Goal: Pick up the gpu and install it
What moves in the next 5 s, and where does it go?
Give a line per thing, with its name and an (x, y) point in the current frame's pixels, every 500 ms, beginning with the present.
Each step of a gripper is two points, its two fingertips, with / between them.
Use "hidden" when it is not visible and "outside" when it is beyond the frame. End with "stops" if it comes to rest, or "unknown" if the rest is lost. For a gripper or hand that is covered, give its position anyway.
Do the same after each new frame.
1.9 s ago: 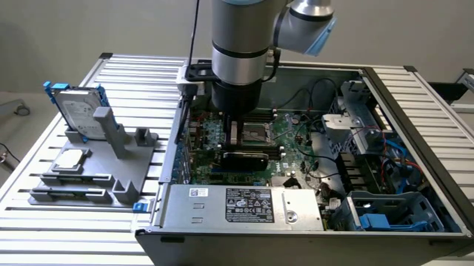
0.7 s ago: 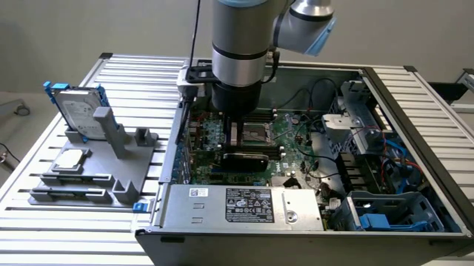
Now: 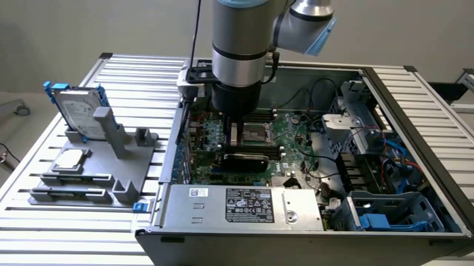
gripper: (230, 150)/(230, 151) (230, 150)/(230, 150) (230, 147)/(230, 147) (224, 146)/(224, 146) (218, 146)/(218, 147) (213, 147)/(213, 147) (209, 146)/(209, 146) (207, 145)/(207, 145) (204, 144)/(204, 144) (201, 145)/(201, 145) (199, 144)/(199, 145)

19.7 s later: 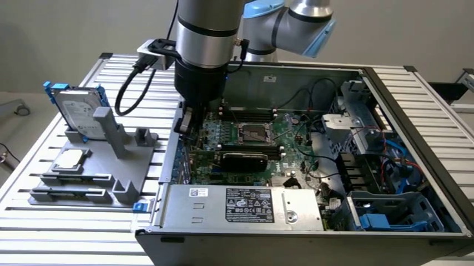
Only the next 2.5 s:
gripper: (192, 143)/(192, 143) (193, 143)/(193, 143) (199, 141)/(199, 141) (206, 140)/(206, 140) (213, 140)/(213, 141) (219, 140)/(219, 140)

